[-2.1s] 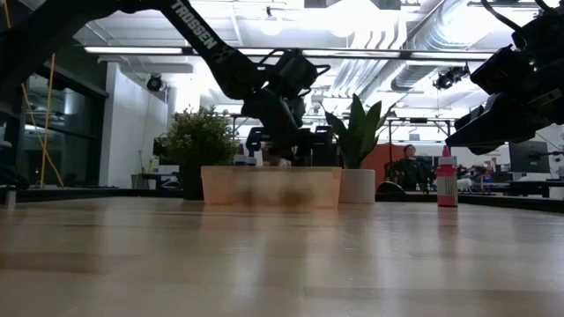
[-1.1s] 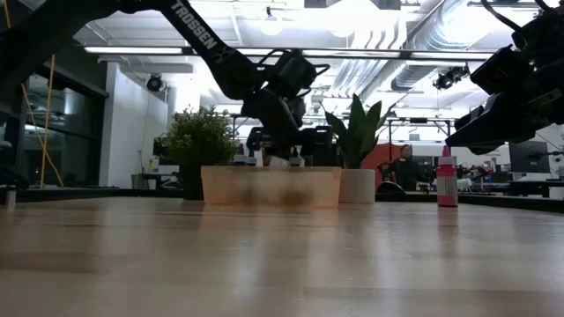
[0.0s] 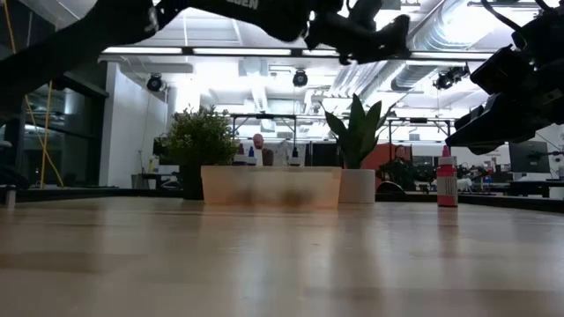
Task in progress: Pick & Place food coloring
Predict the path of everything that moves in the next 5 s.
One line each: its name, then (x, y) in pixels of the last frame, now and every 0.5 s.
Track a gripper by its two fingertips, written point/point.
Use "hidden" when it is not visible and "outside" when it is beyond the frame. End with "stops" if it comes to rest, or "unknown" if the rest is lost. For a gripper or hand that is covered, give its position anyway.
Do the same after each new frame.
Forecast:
robot's left gripper: (393, 56)/(408, 52) (431, 85)/(445, 84) (429, 127)/(445, 126) (428, 143)/(443, 140) (440, 114)/(457, 107) (447, 107)/(464, 96) (446, 81)/(462, 70) (449, 71)/(467, 60) (448, 73)/(466, 62) (445, 82)/(463, 73) (425, 117)/(444, 115)

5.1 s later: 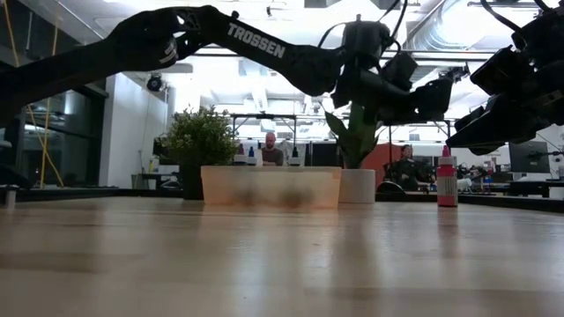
robot's left gripper: (425, 119)/(443, 116) (422, 77)/(439, 75) (395, 35)/(408, 30) outside (257, 38)/(254, 26) (205, 111)/(197, 99) (173, 100)/(163, 87) (154, 120)/(145, 109) (149, 87)/(149, 86) (133, 71)/(133, 71) (135, 78)/(135, 78)

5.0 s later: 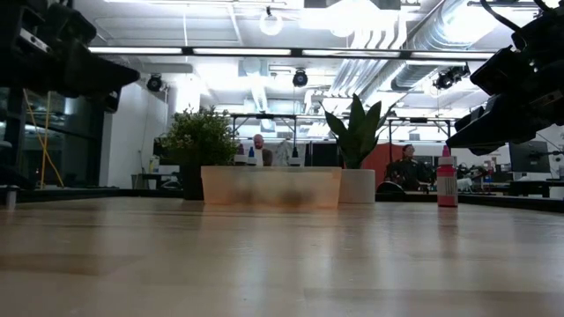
robot's left gripper: (135, 78)/(135, 78) (138, 98)/(138, 98) stops
robot's right gripper: (451, 146)/(451, 146) (451, 146)/(451, 146) (451, 146)/(451, 146) (452, 146)/(451, 146) (433, 92)/(433, 92) (412, 61)/(412, 61) (413, 68)/(413, 68) (458, 81)/(459, 81) (444, 102)/(461, 104) (438, 136)/(459, 132) (437, 156)/(460, 156)

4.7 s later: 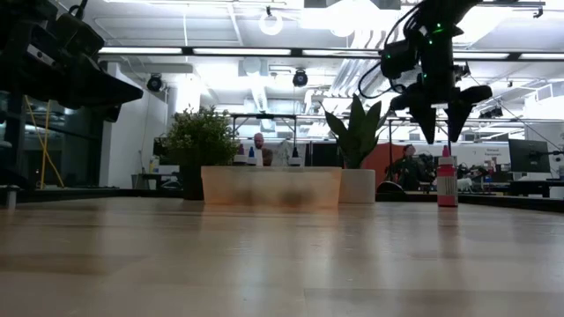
pink food coloring bottle: (447, 179) (447, 179) (447, 179) (447, 179) (445, 169) (433, 119) (426, 89) hidden hidden (407, 178) (404, 178)
robot's right gripper: (437, 142)/(457, 138) (440, 158)/(462, 157) (440, 159)/(458, 159) (444, 159)/(454, 159) (445, 159)/(455, 158) (441, 121)/(451, 121) (416, 40)/(423, 44) outside (340, 27)/(341, 28) (356, 55)/(356, 55) (409, 97)/(409, 97)

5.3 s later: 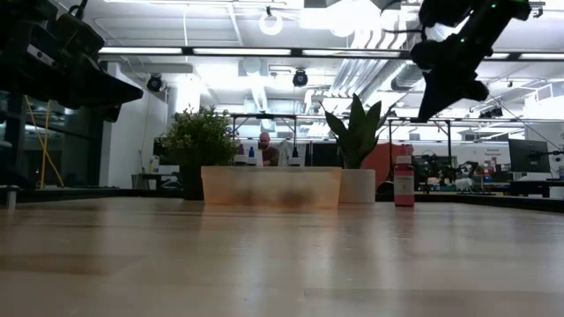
pink food coloring bottle: (404, 178) (404, 178) (404, 178) (404, 178) (404, 178) (404, 178) (406, 178) (411, 168) (402, 150) (371, 130) (326, 109)
robot's right gripper: (423, 117)/(424, 118) (406, 124)/(416, 127) (402, 136)/(410, 136) (404, 152)/(414, 150) (401, 164)/(414, 162) (403, 164)/(414, 162) (408, 163)/(413, 161) (412, 156)/(417, 155) (421, 126)/(426, 127) (409, 111)/(413, 115) (327, 79)/(331, 88)

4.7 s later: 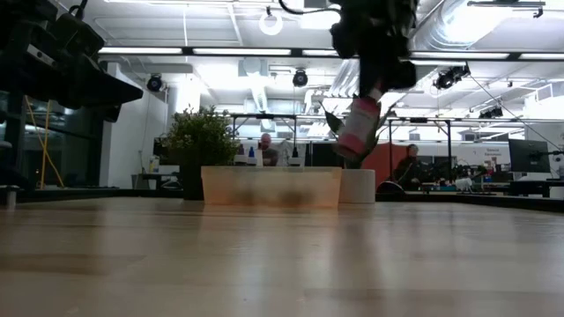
pink food coloring bottle: (359, 122) (304, 100) (307, 116) (310, 133) (320, 153) (321, 174) stops
robot's right gripper: (371, 101)/(376, 108) (319, 84)/(324, 91) (316, 83)/(322, 88) (311, 103)/(316, 104) (326, 137)/(331, 137) (326, 154)/(331, 153) (327, 154)/(332, 153) (324, 136)/(331, 135) (344, 62)/(348, 67) (397, 54)/(397, 55) (426, 28)/(426, 28)

